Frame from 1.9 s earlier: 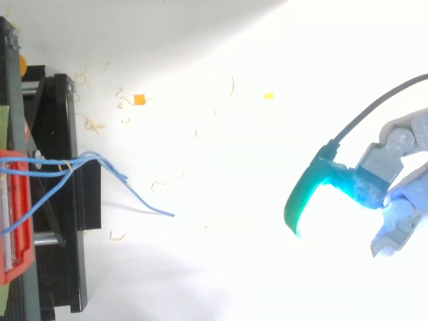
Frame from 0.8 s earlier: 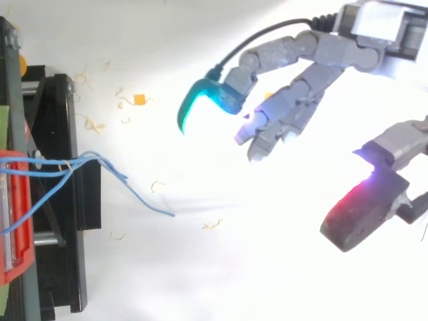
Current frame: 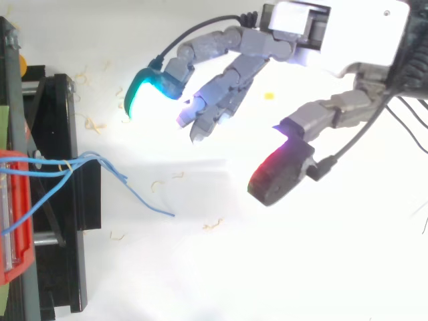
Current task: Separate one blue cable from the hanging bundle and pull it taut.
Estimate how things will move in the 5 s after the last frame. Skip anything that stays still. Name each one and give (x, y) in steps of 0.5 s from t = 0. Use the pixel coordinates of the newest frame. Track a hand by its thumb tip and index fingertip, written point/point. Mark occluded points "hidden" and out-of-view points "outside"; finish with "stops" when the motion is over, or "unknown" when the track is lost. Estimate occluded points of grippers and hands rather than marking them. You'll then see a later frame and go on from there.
blue cable: (68, 161) (68, 161) (68, 161) (68, 161) (68, 163) (69, 166) (70, 171) (73, 172) (73, 171) (72, 169) (72, 166)
blue cable: (70, 170) (70, 170) (70, 170) (70, 170) (70, 171) (70, 175) (71, 179) (74, 180) (73, 179) (72, 176) (72, 173)
blue cable: (86, 160) (86, 160) (86, 160) (86, 160) (86, 162) (86, 166) (87, 174) (90, 177) (89, 175) (88, 171) (87, 167)
small tan rubber band: (66, 166) (66, 166) (66, 166) (66, 166) (65, 167) (66, 170) (69, 175) (75, 176) (76, 175) (75, 172) (74, 170)
robot hand with glowing fingertips: (237, 185)/(144, 123) (210, 151)/(119, 122) (158, 129)/(79, 106) (149, 160)/(79, 130) (143, 178)/(77, 151) (136, 185)/(72, 161) (131, 195)/(69, 178) (129, 210)/(74, 202) (112, 225)/(62, 215) (106, 211)/(66, 210) (104, 196)/(68, 192)

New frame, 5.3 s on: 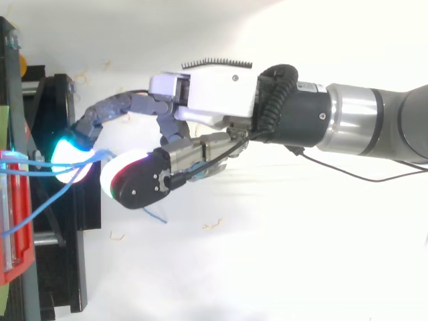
blue cable: (72, 165) (70, 167) (71, 169) (72, 170) (74, 171) (78, 167) (82, 163) (86, 160) (90, 158) (93, 159) (96, 158)
blue cable: (72, 171) (70, 171) (72, 173) (73, 175) (75, 175) (79, 172) (82, 168) (85, 165) (88, 162) (91, 163) (94, 162)
blue cable: (86, 165) (84, 165) (86, 168) (87, 170) (89, 171) (92, 169) (94, 168) (96, 166) (97, 165) (100, 167) (102, 167)
small tan rubber band: (74, 169) (70, 173) (72, 173) (74, 174) (77, 173) (82, 169) (84, 165) (86, 162) (88, 159) stops
robot hand with glowing fingertips: (104, 187)/(68, 181) (101, 177)/(66, 167) (103, 187)/(69, 178) (104, 198)/(72, 190) (107, 204)/(76, 198) (112, 195)/(82, 191) (114, 191)/(80, 189) (118, 176)/(84, 184) (122, 161)/(88, 179) (119, 153)/(93, 186) (113, 146)/(102, 190)

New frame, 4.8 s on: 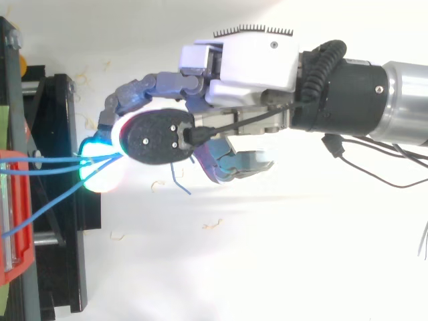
blue cable: (95, 159) (96, 158) (97, 154) (96, 144) (95, 132) (97, 132) (104, 150) (108, 171) (112, 199) (114, 219) (118, 225)
blue cable: (94, 162) (95, 162) (96, 158) (96, 147) (95, 134) (97, 135) (105, 153) (112, 177) (117, 206) (121, 227) (124, 231)
blue cable: (102, 167) (102, 167) (102, 163) (98, 152) (93, 141) (94, 141) (101, 161) (109, 185) (114, 213) (117, 232) (120, 236)
small tan rubber band: (90, 160) (90, 160) (90, 158) (89, 150) (85, 136) (86, 136) (96, 154) (107, 176) (114, 204) (122, 225) (129, 230)
robot hand with glowing fingertips: (115, 140)/(99, 189) (110, 155)/(107, 191) (111, 142)/(108, 185) (108, 110)/(108, 166) (111, 124)/(105, 145) (112, 128)/(107, 145) (122, 154)/(120, 165) (138, 186)/(138, 189) (147, 224)/(149, 221) (154, 251)/(158, 244) (164, 258)/(167, 250)

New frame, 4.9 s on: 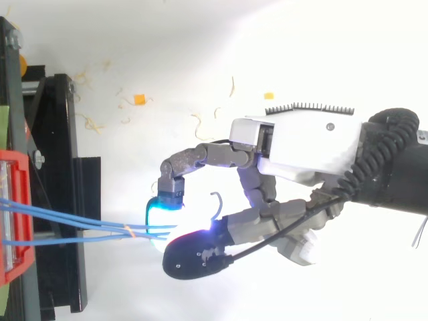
robot hand with glowing fingertips: (162, 256)/(167, 249) (171, 265)/(169, 251) (167, 265)/(169, 250) (164, 265)/(169, 250) (173, 274)/(169, 249) (182, 284)/(169, 249) (178, 276)/(169, 247) (174, 268)/(169, 246) (175, 269)/(169, 245) (164, 259)/(169, 245) (163, 251)/(169, 244)

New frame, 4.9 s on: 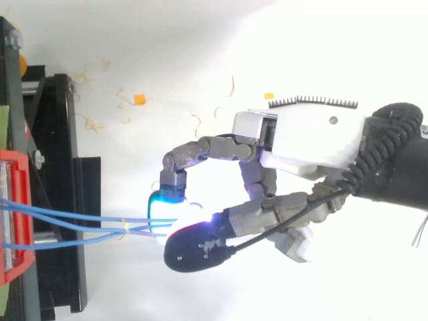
blue cable: (118, 219) (119, 219) (119, 218) (120, 219) (121, 221) (122, 221) (123, 221) (125, 221) (126, 220) (126, 215) (127, 211)
blue cable: (124, 231) (124, 231) (124, 230) (124, 231) (123, 233) (123, 233) (123, 233) (122, 233) (119, 232) (114, 229) (110, 225)
blue cable: (119, 234) (119, 234) (119, 233) (119, 234) (120, 235) (120, 235) (120, 235) (120, 236) (119, 235) (118, 229) (117, 224)
robot hand with glowing fingertips: (163, 249)/(169, 244) (166, 260)/(170, 243) (166, 259)/(170, 242) (169, 254)/(171, 244) (172, 254)/(175, 248) (168, 247)/(177, 249) (181, 272)/(178, 248) (181, 269)/(179, 247) (163, 230)/(179, 243) (164, 226)/(178, 235) (166, 222)/(177, 226)

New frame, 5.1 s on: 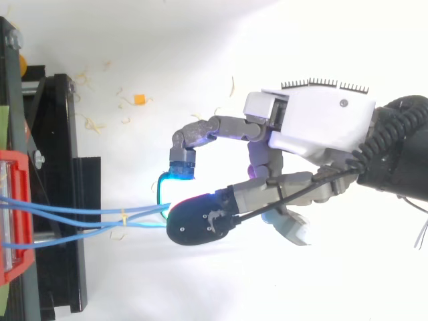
blue cable: (127, 210) (127, 210) (127, 210) (128, 207) (128, 214) (132, 214) (136, 214) (134, 217) (132, 220) (130, 220) (128, 220)
blue cable: (109, 225) (107, 226) (104, 225) (103, 223) (104, 228) (100, 222) stops
blue cable: (117, 223) (117, 222) (116, 220) (114, 219) (112, 225) (102, 221) stops
small tan rubber band: (124, 217) (123, 218) (122, 216) (123, 214) (122, 221) (118, 217) (116, 218) (116, 222) (116, 225) (112, 225) (110, 224)
robot hand with glowing fingertips: (167, 221)/(177, 224) (173, 234)/(177, 224) (168, 233)/(177, 224) (165, 221)/(177, 223) (175, 241)/(176, 225) (161, 211)/(178, 226) (165, 231)/(175, 229) (165, 235)/(173, 231) (165, 239)/(171, 233) (161, 242)/(167, 234) (159, 244)/(163, 235)

